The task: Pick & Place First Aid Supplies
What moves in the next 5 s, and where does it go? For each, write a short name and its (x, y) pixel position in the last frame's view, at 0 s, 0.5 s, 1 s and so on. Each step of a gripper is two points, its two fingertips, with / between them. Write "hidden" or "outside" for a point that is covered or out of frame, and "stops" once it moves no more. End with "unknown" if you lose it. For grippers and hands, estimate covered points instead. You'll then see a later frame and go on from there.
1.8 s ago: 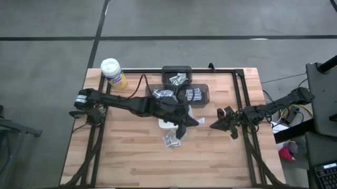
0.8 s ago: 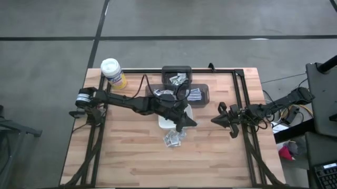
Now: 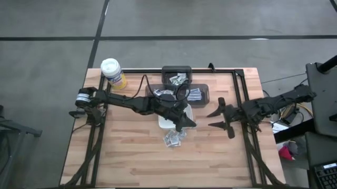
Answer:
long white bandage packet: (193, 127) (193, 127) (193, 126) (194, 126) (195, 123) (198, 110) (198, 96) (193, 93) stops
robot's left gripper: (196, 123)/(196, 123) (195, 124)/(195, 124) (195, 124)/(195, 124) (195, 124)/(195, 124) (195, 120)/(195, 121) (187, 108)/(188, 110) (178, 105)/(180, 108) (170, 109)/(171, 112) (153, 107)/(154, 110) (149, 109)/(149, 112) (149, 109)/(149, 113)
robot's right gripper: (209, 124)/(207, 117) (198, 128)/(196, 119) (196, 129)/(195, 123) (195, 126)/(195, 126) (196, 125)/(196, 125) (200, 110)/(200, 110) (200, 95)/(200, 95) (192, 95)/(192, 95) (188, 94)/(188, 94) (191, 93)/(191, 93) (192, 96)/(193, 95)

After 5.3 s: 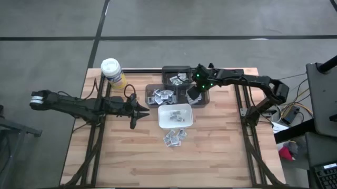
robot's right gripper: (191, 93)/(193, 91) (190, 106)/(191, 105) (193, 133)/(194, 131) (190, 139)/(192, 138) (185, 142)/(187, 141) (182, 134)/(184, 134) (182, 134)/(184, 134) (182, 135)/(187, 134) stops

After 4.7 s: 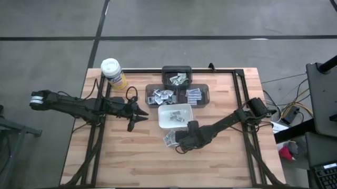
square wipe packet: (174, 140) (174, 140) (174, 140) (174, 140) (175, 146) stops
robot's right gripper: (184, 134)/(188, 134) (183, 135)/(186, 134) (184, 135)/(186, 135) (185, 136)/(185, 136) (186, 142)/(186, 142) (191, 145)/(191, 145) (191, 147)/(191, 147) (191, 149)/(194, 149) (191, 149)/(193, 149) (191, 147)/(193, 146) (190, 146)/(194, 144)

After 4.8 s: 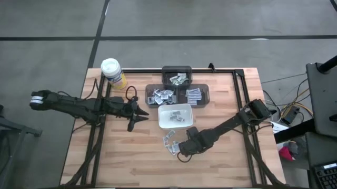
square wipe packet: hidden hidden hidden hidden hidden (180, 118) (175, 109) (167, 94) (164, 87) (166, 86) (166, 85)
robot's left gripper: (148, 114)/(148, 117) (148, 114)/(148, 117) (149, 114)/(148, 117) (149, 113)/(148, 117) (149, 113)/(148, 117) (149, 113)/(149, 116) (151, 109)/(150, 112) (154, 99)/(154, 102) (161, 92)/(162, 94) (161, 86)/(163, 88) (161, 84)/(163, 86)
robot's right gripper: (190, 145)/(193, 143) (191, 145)/(194, 144) (192, 144)/(192, 144) (192, 142)/(192, 142) (194, 140)/(194, 140) (188, 124)/(188, 124) (173, 105)/(173, 105) (165, 88)/(165, 88) (166, 81)/(166, 81) stops

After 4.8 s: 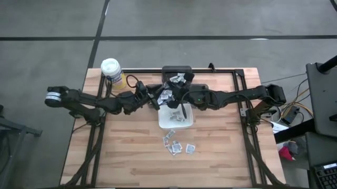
square wipe packet: (166, 85) (167, 85) (167, 85) (167, 85) (167, 84) (165, 84) (163, 87) (165, 92) (164, 91) (163, 94) (161, 96)
robot's left gripper: (161, 84)/(163, 87) (161, 84)/(163, 86) (161, 83)/(163, 85) (164, 85)/(166, 87) (164, 84)/(166, 86) (164, 81)/(166, 83) (165, 83)/(166, 84) (166, 86)/(166, 86) (165, 86)/(165, 86) (159, 88)/(159, 88) (158, 92)/(158, 92)
robot's right gripper: (167, 81)/(167, 81) (167, 81)/(167, 81) (167, 81)/(167, 81) (169, 79)/(169, 79) (168, 80)/(168, 80) (167, 81)/(167, 81) (164, 82)/(164, 82) (165, 82)/(165, 82) (171, 85)/(171, 85) (179, 81)/(179, 81) (181, 86)/(181, 86)

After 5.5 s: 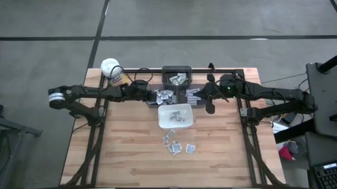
robot's left gripper: (156, 94)/(156, 94) (161, 94)/(161, 94) (160, 95)/(160, 95) (158, 93)/(162, 95) (152, 90)/(156, 91) (157, 109)/(160, 113) (162, 135)/(164, 139) (164, 147)/(166, 151) (164, 143)/(166, 147) (164, 139)/(167, 143) (164, 138)/(167, 141)
robot's right gripper: (193, 95)/(193, 95) (195, 95)/(195, 95) (195, 95)/(195, 95) (196, 96)/(196, 96) (199, 100)/(199, 100) (206, 105)/(206, 105) (207, 109)/(207, 109) stops

